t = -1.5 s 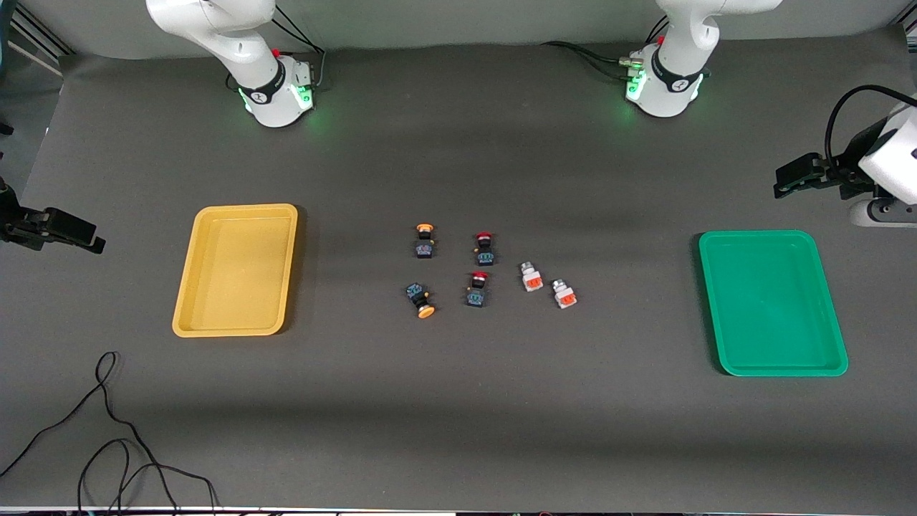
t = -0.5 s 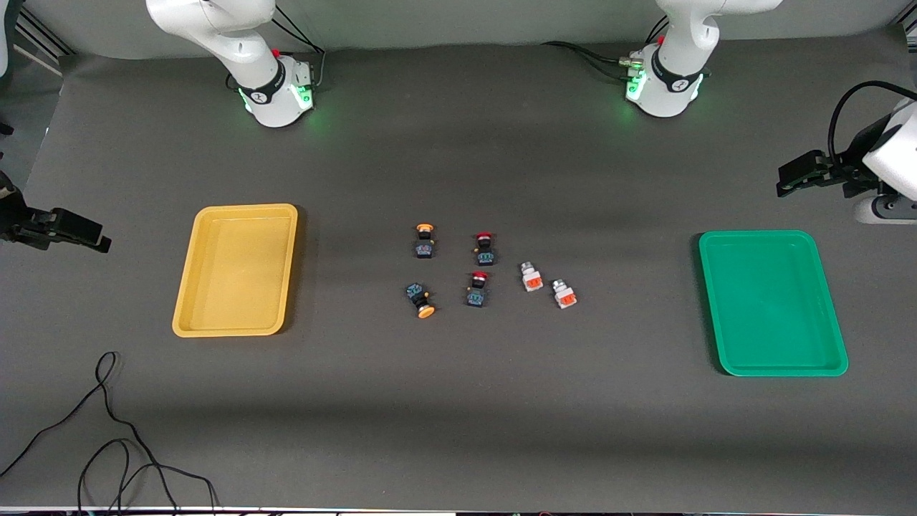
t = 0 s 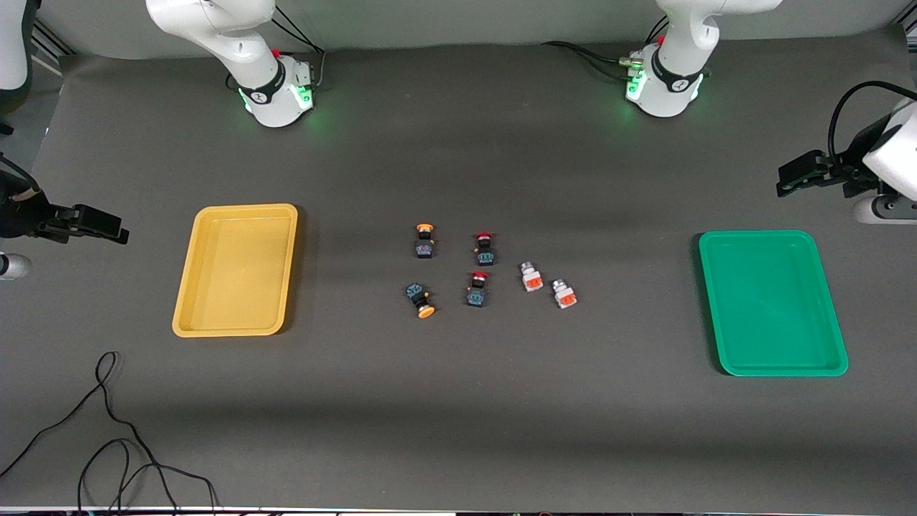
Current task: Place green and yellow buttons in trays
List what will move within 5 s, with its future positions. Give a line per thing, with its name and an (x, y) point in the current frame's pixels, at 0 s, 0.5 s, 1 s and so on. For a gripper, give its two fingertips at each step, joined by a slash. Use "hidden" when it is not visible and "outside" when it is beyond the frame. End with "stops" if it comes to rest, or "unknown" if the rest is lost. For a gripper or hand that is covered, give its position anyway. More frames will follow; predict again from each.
yellow-capped black button: (424, 239) (424, 239) (424, 239) (424, 239) (424, 239) hidden hidden (397, 241) (288, 253) (246, 269) (239, 259)
robot's left gripper: (780, 192)/(842, 192) (773, 192)/(834, 193) (733, 204)/(791, 205) (638, 215)/(691, 210) (563, 218)/(610, 212) (538, 244)/(581, 239) (528, 261)/(568, 254) (518, 268)/(555, 261) (514, 275)/(550, 268) (521, 276)/(542, 272) (526, 278)/(542, 274)
robot's right gripper: (71, 237)/(125, 238) (118, 234)/(171, 235) (198, 227)/(249, 229) (307, 229)/(353, 239) (384, 228)/(423, 237) (406, 238)/(441, 244) (416, 247)/(436, 250) (391, 251)/(408, 253) (275, 259)/(294, 259) (236, 281)/(254, 279) (232, 266)/(249, 265)

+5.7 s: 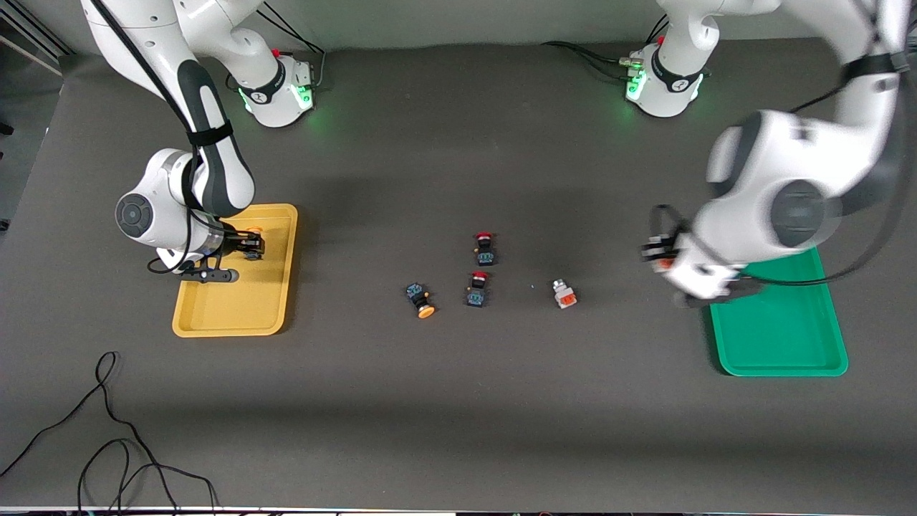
yellow-capped black button: (420, 300) (420, 300) (420, 300) (420, 300) (420, 300) (420, 300) (420, 300) (406, 301) (363, 301) (280, 289) (198, 277)
white and orange button: (662, 258) (762, 270) (748, 285) (738, 292) stops
white and orange button: (565, 294) (565, 294) (565, 294) (565, 294) (565, 294) (565, 294) (565, 294) hidden (575, 293) (690, 287) (804, 280)
robot's left gripper: (655, 254)/(675, 249) (753, 267)/(772, 265) (729, 283)/(745, 282) (740, 291)/(776, 290) (735, 291)/(782, 288) (590, 294)/(632, 284) (554, 302)/(589, 286) (548, 302)/(578, 287) (567, 298)/(582, 291) (703, 258)/(723, 254) (819, 272)/(839, 272)
robot's right gripper: (246, 249)/(261, 249) (240, 247)/(266, 249) (240, 255)/(274, 258) (279, 269)/(319, 266) (337, 285)/(379, 270) (385, 297)/(422, 284) (395, 306)/(430, 294) (406, 307)/(424, 302) (354, 297)/(373, 294) (222, 278)/(239, 272) (180, 278)/(196, 273)

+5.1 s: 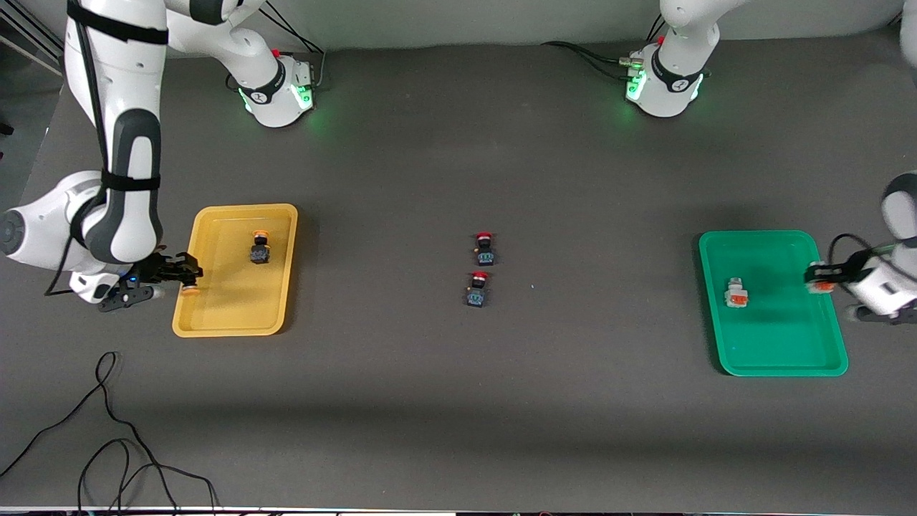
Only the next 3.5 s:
yellow-capped black button: (186, 275) (201, 278) (211, 280) stops
white and orange button: (820, 280) (800, 287) (788, 292) stops
robot's left gripper: (809, 278)/(828, 278) (784, 293)/(810, 295) (857, 265)/(910, 268) (888, 214)/outside (794, 202)/(857, 204) (775, 190)/(837, 192) stops
robot's right gripper: (185, 277)/(200, 273) (201, 278)/(215, 273) (195, 281)/(217, 274) (146, 288)/(171, 279) (62, 269)/(105, 257) (14, 236)/(62, 228) (42, 230)/(88, 226) (38, 227)/(88, 223)

